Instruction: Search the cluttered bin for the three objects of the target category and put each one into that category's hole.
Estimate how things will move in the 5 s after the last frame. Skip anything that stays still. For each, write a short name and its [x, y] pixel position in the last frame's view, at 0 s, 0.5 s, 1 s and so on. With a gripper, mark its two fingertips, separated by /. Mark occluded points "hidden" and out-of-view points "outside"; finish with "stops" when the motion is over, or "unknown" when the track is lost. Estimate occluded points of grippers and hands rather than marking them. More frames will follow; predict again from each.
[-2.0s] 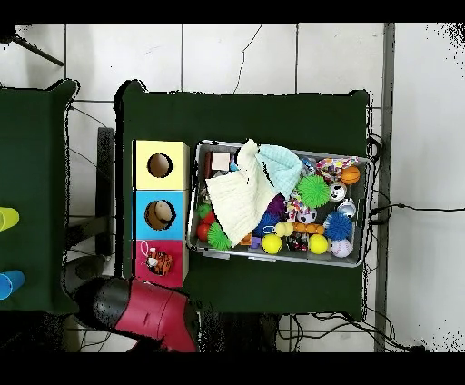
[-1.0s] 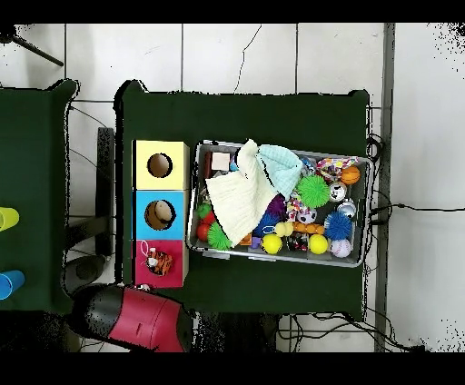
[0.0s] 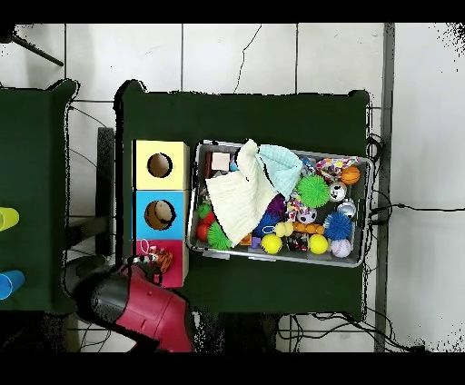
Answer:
gripper: [160, 267]/[160, 267] [161, 270]/[161, 270] [162, 268]/[162, 268] [173, 252]/[173, 252] [168, 264]/[168, 264] [156, 280]/[156, 280] [187, 266]/[187, 266] [230, 245]/[230, 245] [263, 240]/[263, 240] [297, 245]/[297, 245] [296, 251]/[296, 251]

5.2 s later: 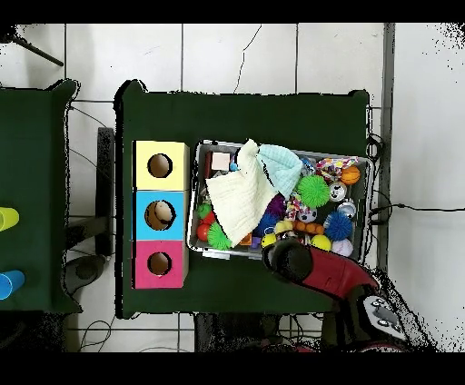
yellow duck toy: [283, 228] [280, 227] [277, 223] [279, 219] [279, 219] [278, 219] [278, 219] [278, 219] [277, 218] [276, 219] [273, 220]
gripper: [292, 242]/[294, 249] [283, 236]/[287, 249] [278, 234]/[283, 246] [282, 229]/[288, 242] [290, 225]/[295, 238] [289, 219]/[294, 232] [287, 213]/[291, 226] [286, 213]/[290, 226] [286, 212]/[289, 224] [284, 212]/[288, 224] [281, 219]/[285, 232]

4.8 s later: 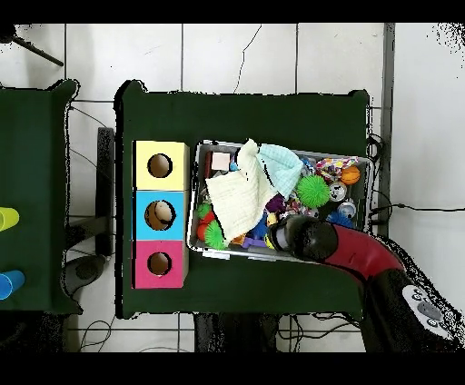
yellow duck toy: [275, 221] [270, 219] [267, 216] [267, 216] hidden hidden hidden hidden hidden hidden hidden
gripper: [283, 217]/[287, 230] [276, 216]/[280, 229] [271, 220]/[271, 220] [274, 217]/[274, 217] [271, 223]/[271, 223] [276, 222]/[276, 222] [285, 200]/[285, 200] [278, 194]/[285, 207] [276, 201]/[283, 214] [280, 208]/[286, 220] [284, 209]/[290, 221]

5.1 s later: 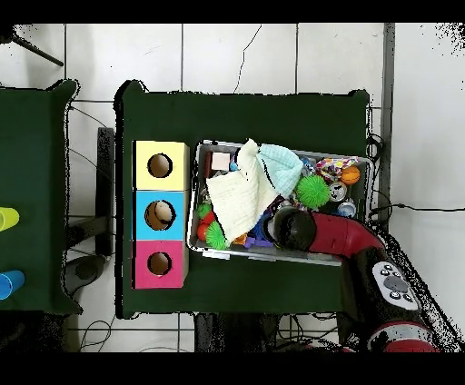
gripper: [284, 208]/[290, 220] [288, 206]/[293, 219] [295, 214]/[301, 227] [296, 221]/[301, 234] [278, 223]/[284, 237] [263, 213]/[270, 225] [263, 212]/[272, 223] [275, 212]/[282, 223] [293, 214]/[298, 227] [281, 216]/[287, 229] [264, 228]/[271, 241]

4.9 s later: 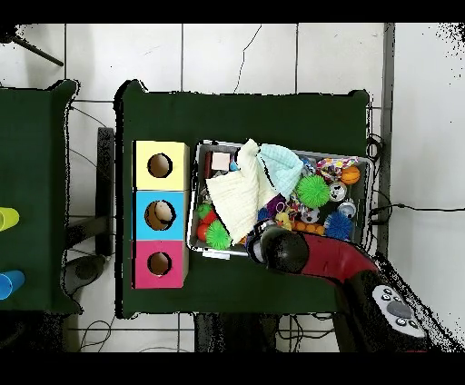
gripper: [265, 227]/[271, 239] [263, 236]/[271, 246] [265, 235]/[272, 245] [265, 237]/[272, 249] [265, 232]/[272, 243] [267, 226]/[274, 237] [275, 226]/[281, 238] [278, 227]/[285, 239] [276, 224]/[282, 236] [273, 221]/[280, 233] [278, 217]/[285, 230]

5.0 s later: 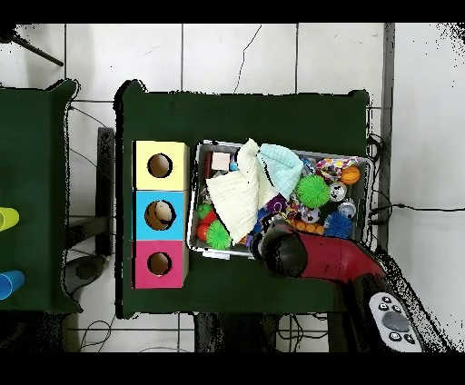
gripper: [277, 218]/[284, 230] [284, 208]/[291, 220] [288, 206]/[295, 218] [293, 209]/[299, 222] [297, 208]/[302, 221] [295, 209]/[299, 223] [293, 204]/[296, 218] [293, 196]/[295, 210] [290, 200]/[291, 213] stops

